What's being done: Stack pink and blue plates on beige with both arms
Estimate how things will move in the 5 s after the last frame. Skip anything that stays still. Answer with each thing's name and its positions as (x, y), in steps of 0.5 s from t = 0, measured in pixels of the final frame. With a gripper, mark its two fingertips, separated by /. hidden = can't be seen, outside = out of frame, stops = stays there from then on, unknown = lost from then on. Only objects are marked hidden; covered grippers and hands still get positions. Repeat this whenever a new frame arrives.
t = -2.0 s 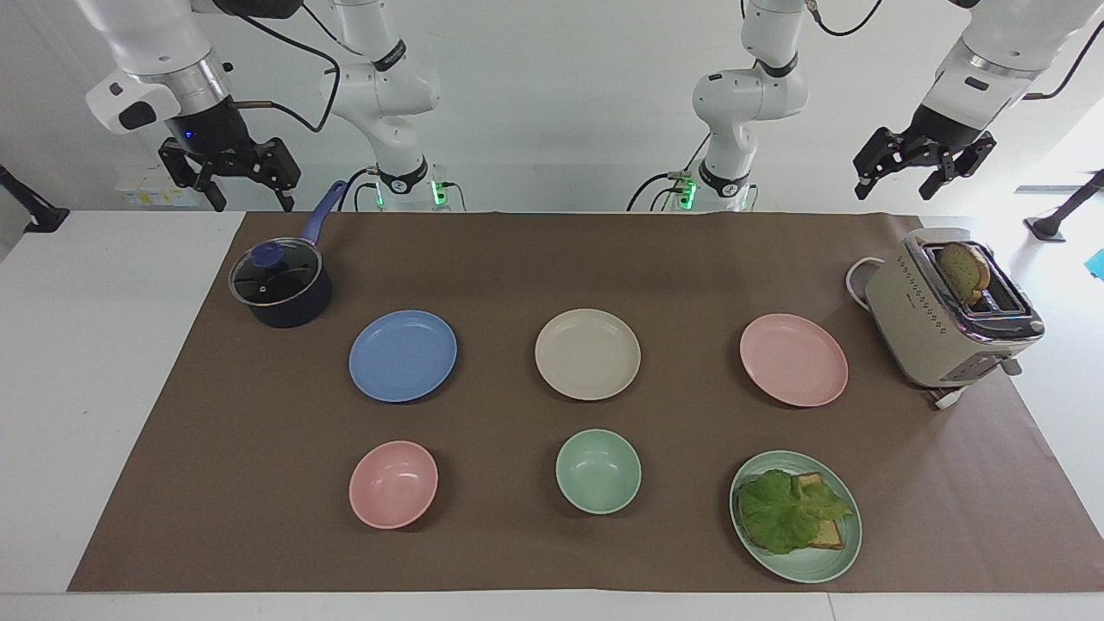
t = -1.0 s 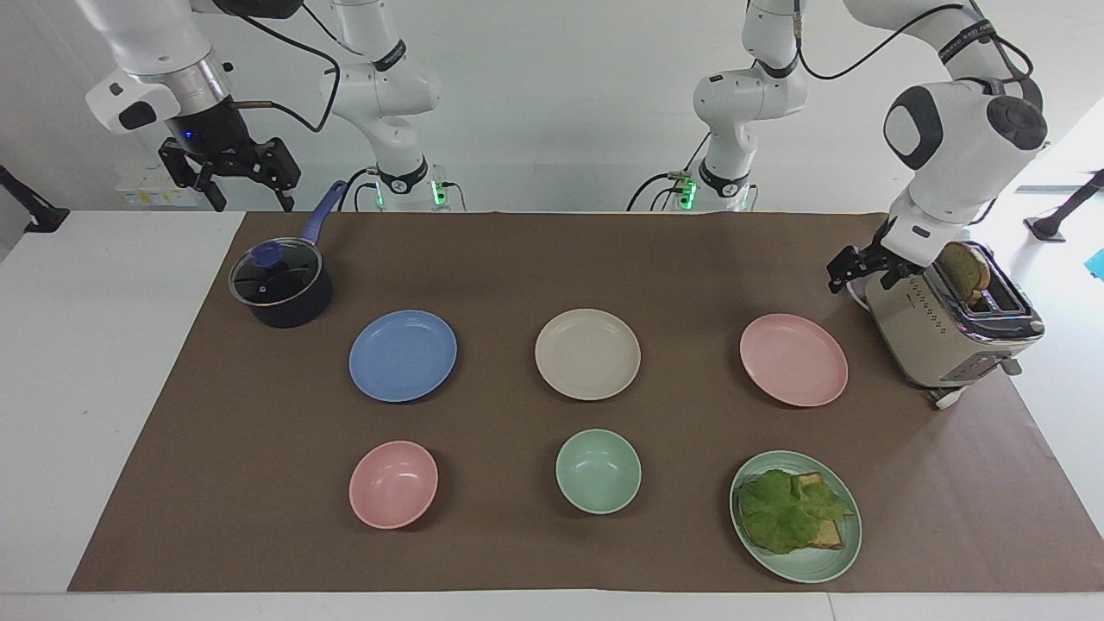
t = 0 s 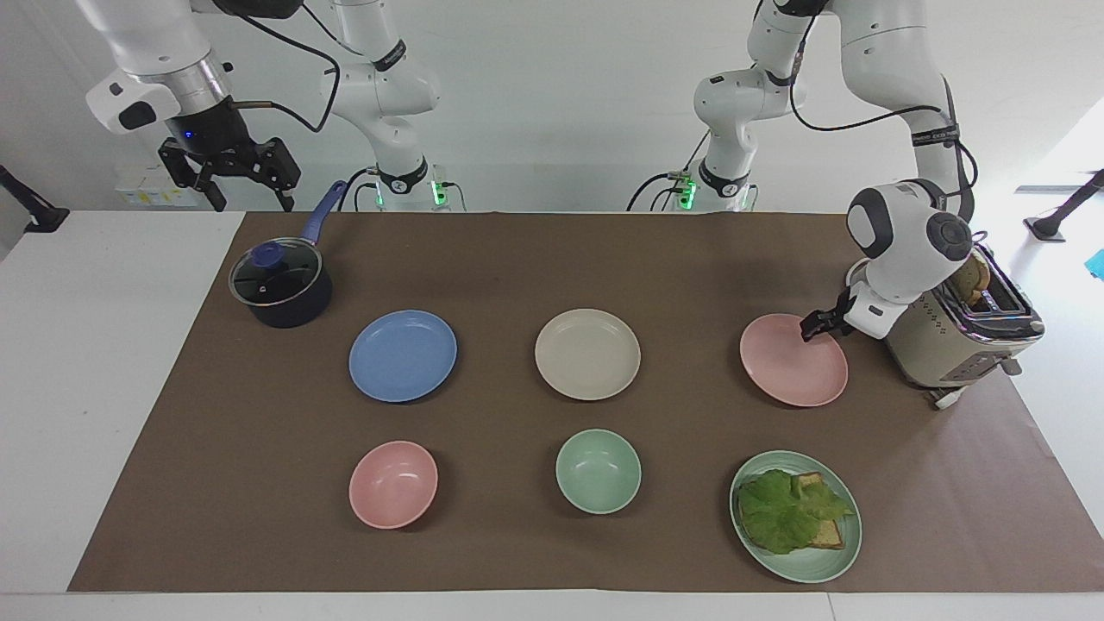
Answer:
pink plate: (794, 361) (781, 345) (788, 338) (735, 328) (641, 323) (592, 334) (586, 348) stops
robot's left gripper: (809, 338)/(846, 331) (824, 338)/(829, 337) (838, 320)/(840, 319) (785, 312)/(787, 312) (685, 306)/(687, 306) (642, 322)/(644, 322) (633, 333)/(635, 333) (623, 335)/(650, 331) (714, 332)/(756, 322) (805, 281)/(859, 275) (854, 249)/(914, 245)
robot's right gripper: (223, 207)/(287, 207) (223, 207)/(287, 207) (223, 207)/(287, 207) (223, 207)/(287, 207) (223, 207)/(287, 207) (220, 207)/(284, 208) (220, 213)/(284, 214) (254, 271)/(312, 271) (304, 331)/(355, 327) (327, 348)/(373, 346) (345, 356)/(376, 354)

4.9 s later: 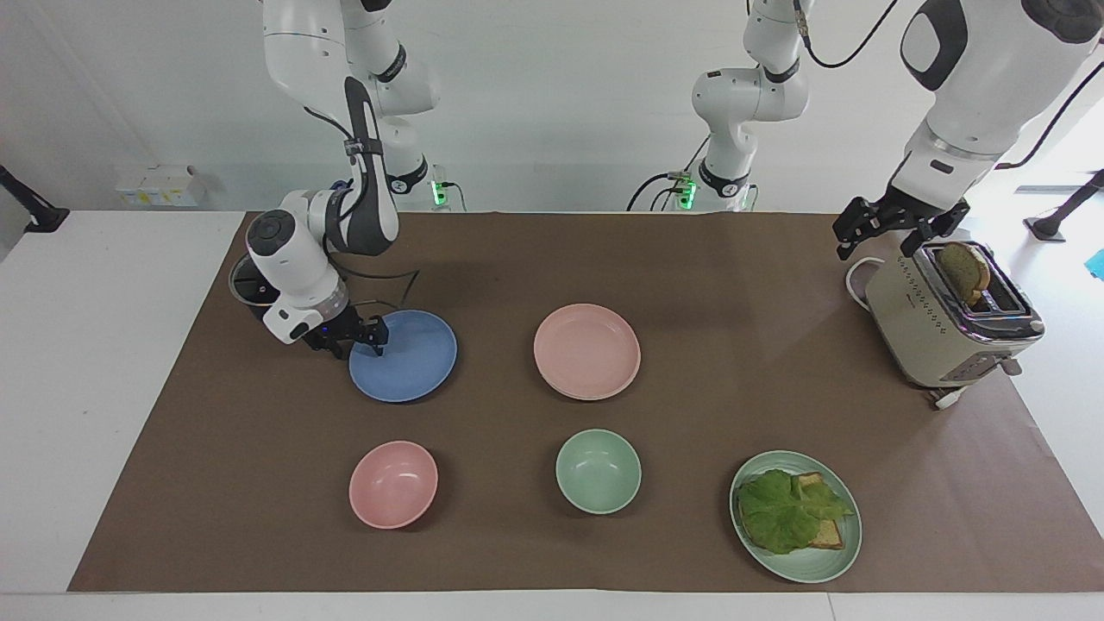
blue plate: (402, 355) (405, 353) (411, 327) (504, 313) (570, 322) (588, 337) (588, 343) stops
robot's right gripper: (340, 355)/(379, 352) (355, 356)/(363, 355) (353, 328)/(356, 328) (451, 307)/(455, 307) (530, 316)/(534, 316) (540, 333)/(543, 332) (539, 339)/(542, 338) (527, 343)/(552, 342) (474, 350)/(524, 347) (401, 317)/(455, 319) (341, 286)/(395, 291)

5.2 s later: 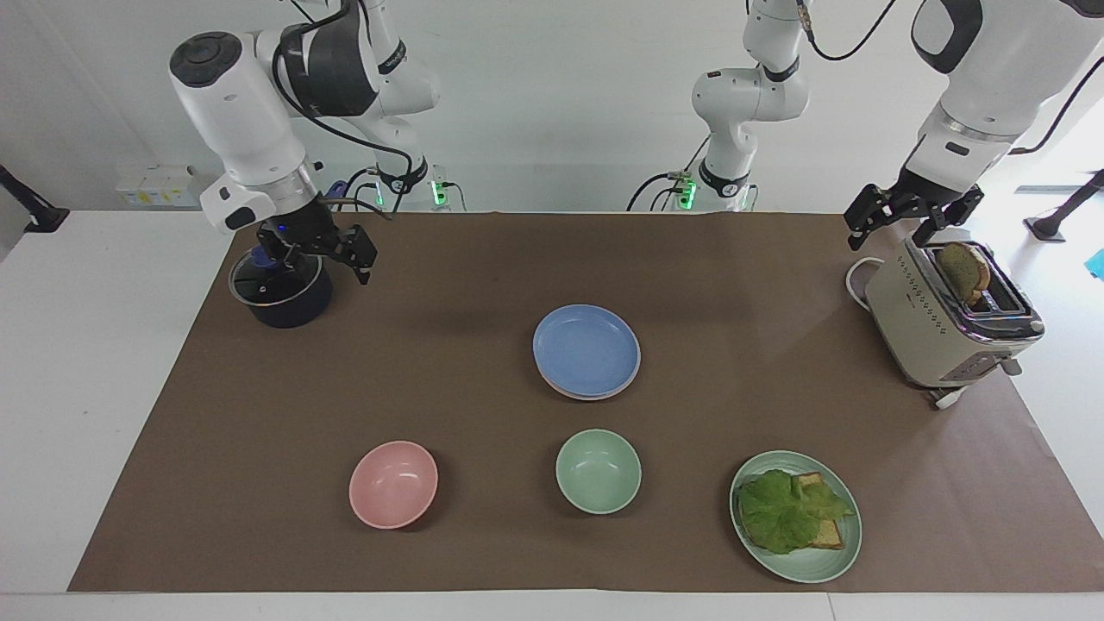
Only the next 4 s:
robot's right gripper: (310, 276)/(365, 280) (260, 257)/(316, 260) (231, 223)/(292, 229) (231, 210)/(294, 216) (237, 209)/(300, 214) stops

